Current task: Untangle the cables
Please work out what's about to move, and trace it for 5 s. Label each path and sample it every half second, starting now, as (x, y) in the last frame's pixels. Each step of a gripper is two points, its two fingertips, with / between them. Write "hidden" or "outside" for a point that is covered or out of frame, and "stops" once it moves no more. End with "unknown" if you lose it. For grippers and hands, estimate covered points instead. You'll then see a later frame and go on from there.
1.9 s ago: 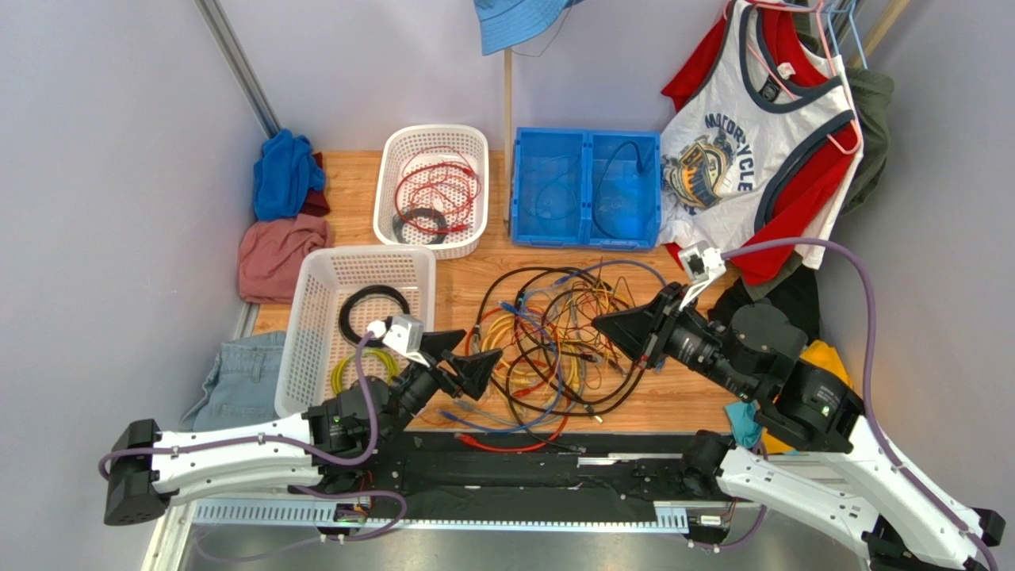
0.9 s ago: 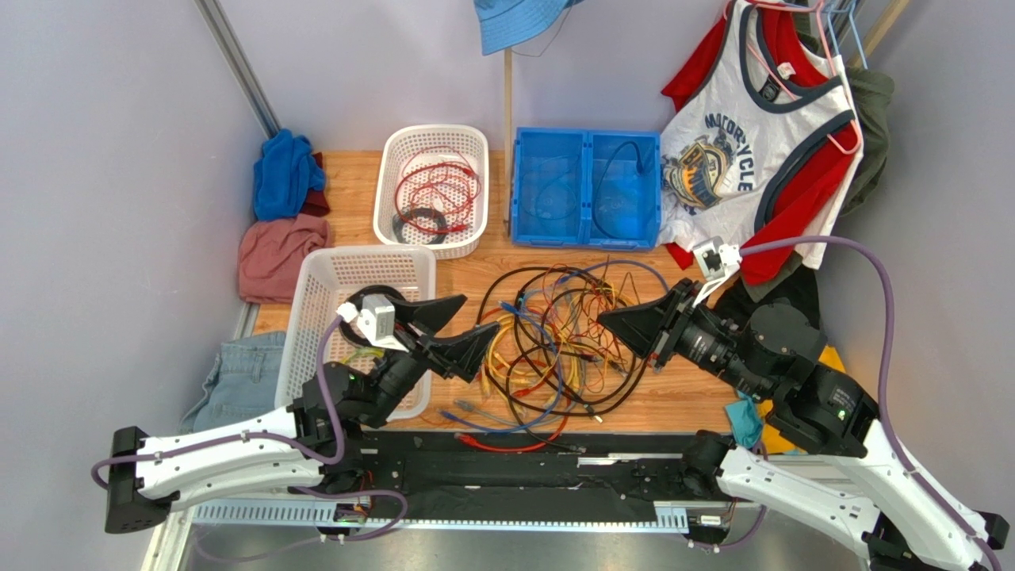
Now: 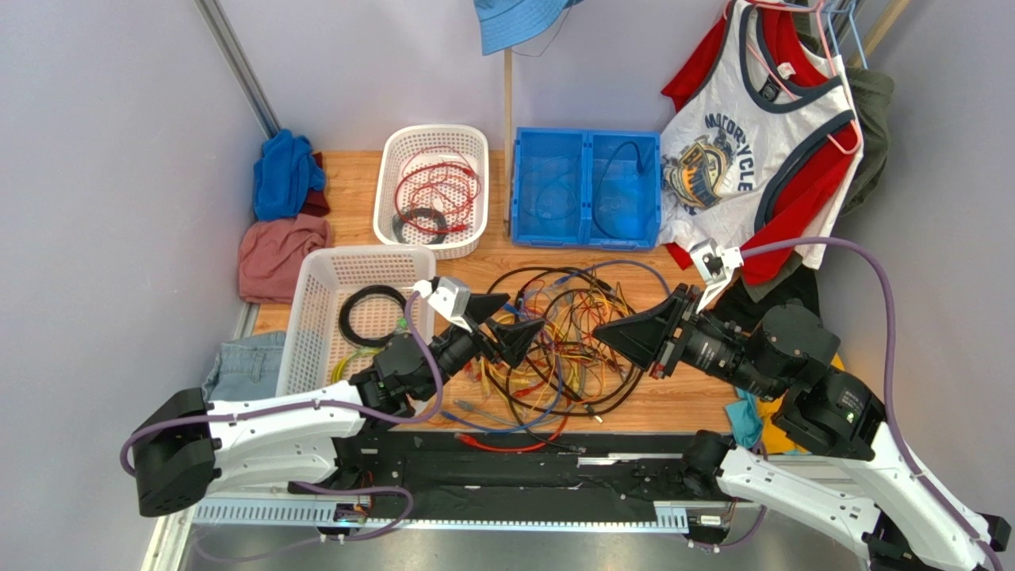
thin red wire: (577, 336) (577, 336) (536, 297) (514, 245) (489, 200) (485, 192) (492, 187) (517, 217) (534, 258) (574, 291) (599, 299)
thin yellow wire: (577, 330) (577, 330) (570, 345) (568, 349) (568, 349) (568, 349) (568, 344) (573, 334) stops
robot's left gripper: (509, 295)/(542, 318) (538, 302)/(538, 302) (482, 222)/(482, 222) (475, 145)/(475, 145) (399, 32)/(399, 32) (421, 44)/(421, 44) (401, 80)/(401, 80) (395, 168)/(395, 168) (425, 216)/(425, 216) (446, 257)/(478, 272) (462, 293)/(495, 312)
robot's right gripper: (595, 328)/(595, 328) (601, 331)/(601, 331) (592, 343)/(614, 334) (594, 347)/(615, 340) (576, 345)/(600, 336) (524, 328)/(548, 318) (533, 287)/(533, 287) (625, 154)/(625, 154) (551, 221)/(551, 221) (605, 173)/(605, 173) (598, 182)/(598, 182)

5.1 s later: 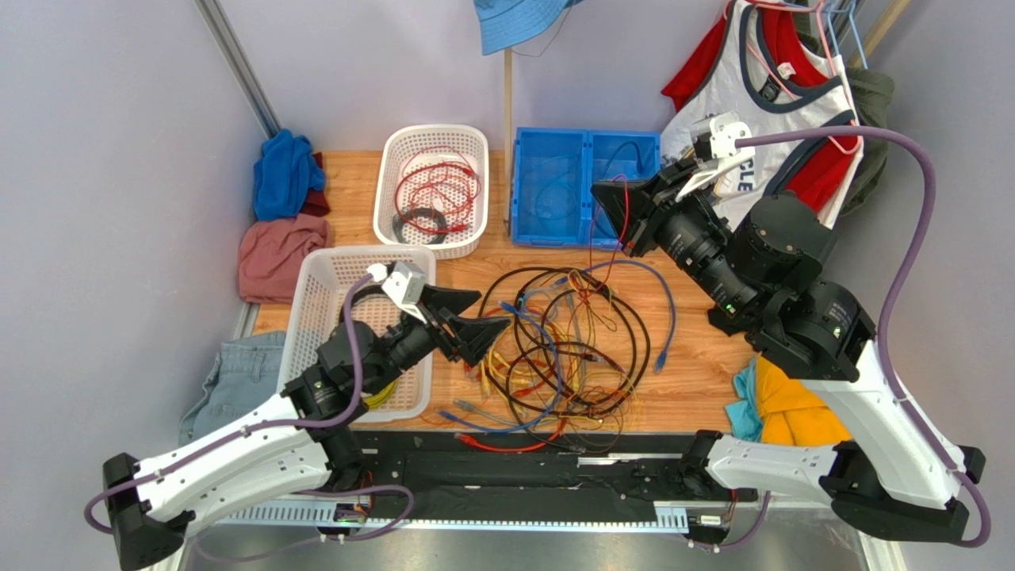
thin red wire: (603, 298) (611, 305) (620, 309) (627, 315) (623, 319) (610, 324) (620, 316) (691, 294) (656, 307) (604, 309) (590, 309)
thin yellow wire: (571, 336) (571, 336) (572, 336) (574, 333) (574, 333) (566, 339) (561, 342) (552, 346) stops
robot's left gripper: (482, 294)/(511, 318) (521, 296)/(548, 321) (559, 292)/(582, 317) (595, 281)/(613, 303) (619, 275)/(619, 275) (563, 285)/(563, 285) (540, 305)/(551, 304) (492, 340)/(515, 337) (458, 285)/(483, 297) (497, 275)/(520, 312) (543, 268)/(567, 311)
robot's right gripper: (599, 183)/(599, 183) (604, 204)/(604, 204) (610, 213)/(610, 213) (611, 228)/(611, 228) (599, 245)/(599, 245) (588, 258)/(588, 258) (601, 231)/(601, 231) (671, 192)/(671, 192) (639, 191)/(639, 191) (560, 209)/(560, 209) (560, 220)/(560, 220)

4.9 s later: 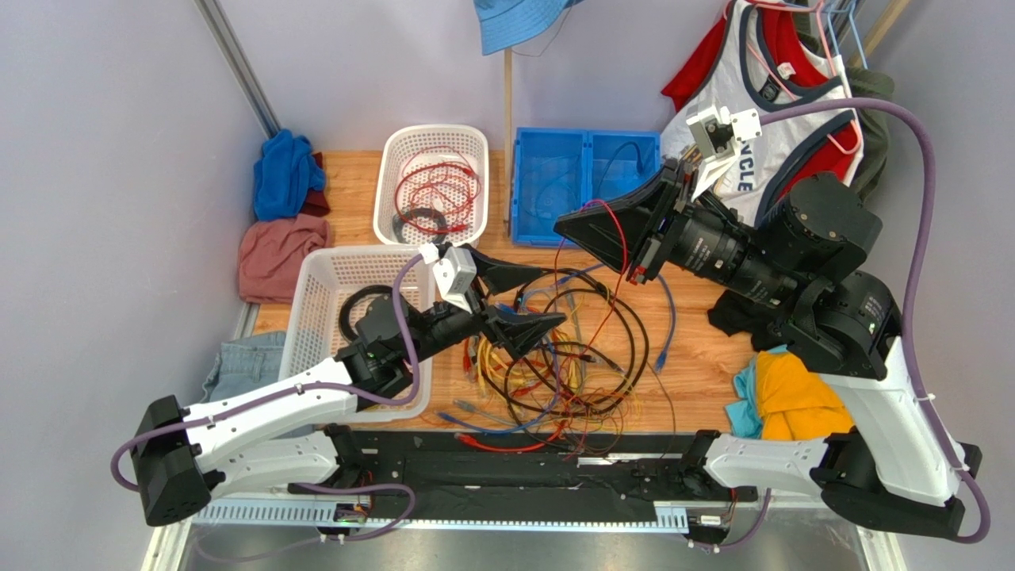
thin red wire: (590, 309) (587, 305) (553, 298) (496, 260) (485, 219) (464, 165) (430, 153) (461, 164) (454, 187) (444, 180) (462, 147)
robot's left gripper: (542, 271)/(565, 314) (557, 279)/(557, 279) (503, 294)/(503, 294) (447, 128)/(447, 128) (467, 60)/(467, 60) (419, 21)/(419, 21) outside outside (410, 26)/(410, 26) (398, 62)/(398, 62) (389, 146)/(389, 146)
robot's right gripper: (560, 218)/(560, 218) (563, 224)/(563, 224) (555, 218)/(562, 213) (552, 289)/(581, 278) (560, 315)/(586, 305) (563, 338)/(585, 328) (552, 358)/(572, 347) (515, 342)/(533, 323) (460, 330)/(486, 310) (452, 291)/(452, 291) (496, 100)/(496, 100)

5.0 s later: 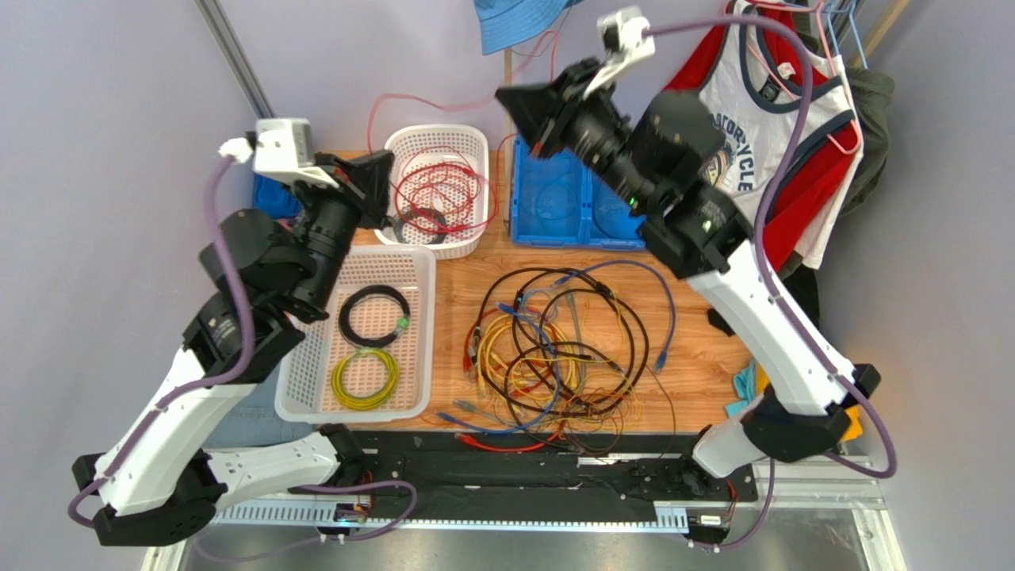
thin red wire: (463, 146) (452, 193) (446, 175) (443, 181) (441, 191) stops
robot's left gripper: (392, 151)/(392, 151) (416, 183)/(416, 183) (389, 130)/(389, 130) (401, 104)/(401, 104) (385, 121)/(399, 117) (380, 143)/(415, 131) (415, 223)/(456, 217) (455, 324)/(494, 324) (504, 358)/(538, 366) (515, 363)/(530, 367) (510, 327)/(510, 327)
robot's right gripper: (501, 89)/(501, 89) (461, 152)/(461, 152) (452, 145)/(452, 145) (454, 142)/(454, 142) (439, 172)/(469, 172) (444, 159)/(481, 157) (480, 295)/(526, 287) (550, 352)/(597, 345) (570, 348)/(616, 345) (581, 349)/(627, 346) (582, 351)/(628, 348)

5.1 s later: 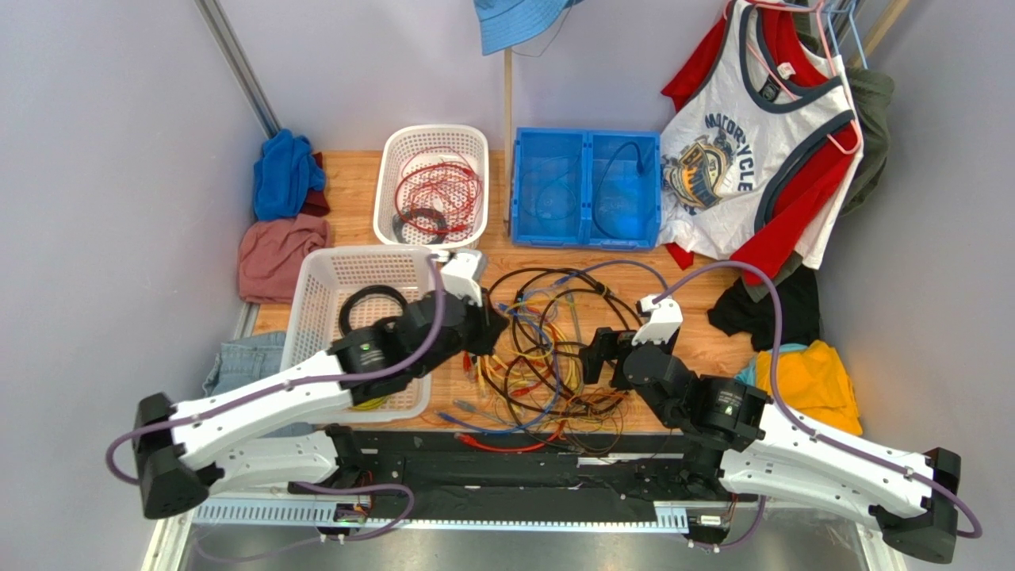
thin yellow wire: (531, 330) (478, 291) (340, 201) (370, 223) (331, 258) (360, 308) (367, 321) stops
thick yellow network cable: (527, 352) (527, 352) (527, 352) (527, 352) (527, 352) (527, 352) (527, 352) (527, 352) (527, 352) (528, 352) (533, 326)
robot's left gripper: (508, 321)/(508, 321) (452, 230)/(452, 230) (329, 128)/(329, 128) (343, 194)/(343, 194) (297, 229)/(297, 229) (337, 272)/(337, 272) (343, 296)/(393, 286) (482, 324)/(522, 337) (482, 342)/(519, 353) (485, 343)/(498, 346) (488, 324)/(488, 324)

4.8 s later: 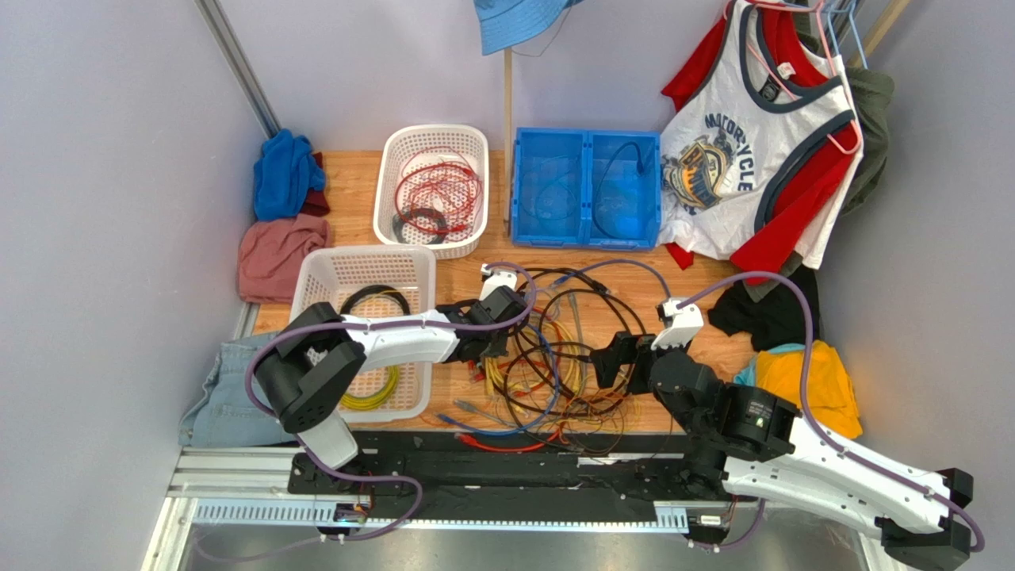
thick yellow network cable: (530, 352) (536, 292) (537, 288) (535, 306) (542, 292) (552, 289) (556, 308) (527, 309) (415, 320) (367, 346) (368, 355)
blue network cable: (517, 377) (538, 389) (547, 395) stops
robot's left gripper: (494, 342)/(494, 342) (491, 265)/(491, 265) (512, 267)/(512, 267) (516, 285)/(516, 285) (512, 283)/(517, 286) (473, 268)/(516, 287) (493, 270)/(530, 292) (536, 290)/(536, 290) (377, 302)/(377, 302) (329, 326)/(376, 315) (389, 300)/(435, 292)
robot's right gripper: (593, 353)/(637, 349) (591, 355)/(635, 351) (588, 337)/(625, 327) (567, 281)/(604, 272) (572, 267)/(572, 267) (607, 274)/(607, 274) (608, 288)/(608, 288) (577, 307)/(607, 296) (588, 332)/(616, 323) (582, 334)/(609, 326) (575, 333)/(609, 329)

